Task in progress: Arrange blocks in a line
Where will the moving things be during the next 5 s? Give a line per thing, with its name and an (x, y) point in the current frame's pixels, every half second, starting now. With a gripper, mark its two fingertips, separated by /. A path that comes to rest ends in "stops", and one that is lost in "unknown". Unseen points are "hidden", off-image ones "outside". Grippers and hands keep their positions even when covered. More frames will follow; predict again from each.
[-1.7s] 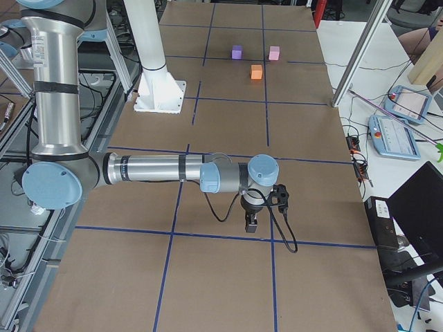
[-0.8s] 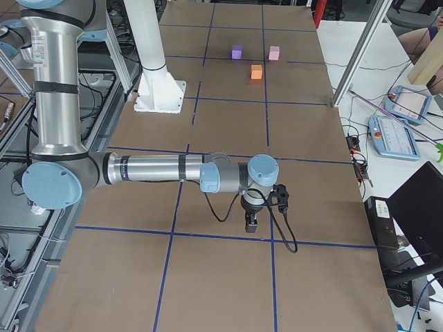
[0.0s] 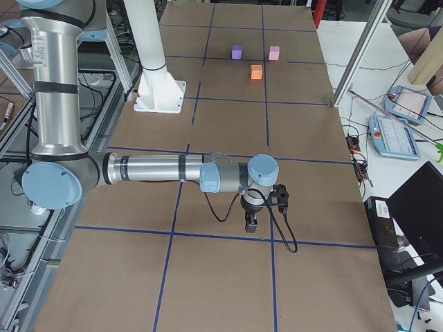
orange block: (256, 72) (256, 72) (256, 72) (256, 72) (256, 72) (256, 72) (256, 72) (256, 72) (257, 70) (257, 60) (257, 50)
right gripper: outside outside (265, 49)/(265, 44) (263, 56)/(263, 50) (260, 68)/(260, 62) (258, 71)/(258, 65) (258, 74)/(258, 68) (258, 76)/(258, 70) (259, 73)/(259, 68) (259, 63)/(259, 58) (258, 53)/(258, 48)

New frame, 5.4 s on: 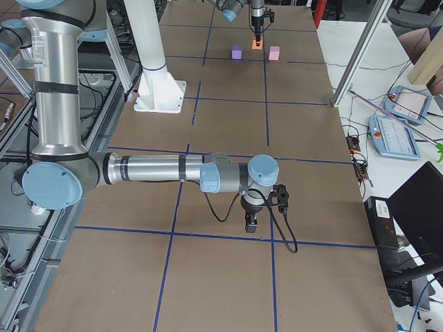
orange block: (257, 43) (258, 46) (258, 50) stops
right gripper: (258, 46)/(258, 41) (259, 50)/(259, 44) (258, 54)/(258, 48) (258, 56)/(258, 51) (257, 56)/(257, 51) (257, 55)/(257, 51) (257, 56)/(257, 50) (256, 53)/(256, 48) (256, 46)/(256, 40) (260, 31)/(260, 26) (263, 16)/(263, 12)

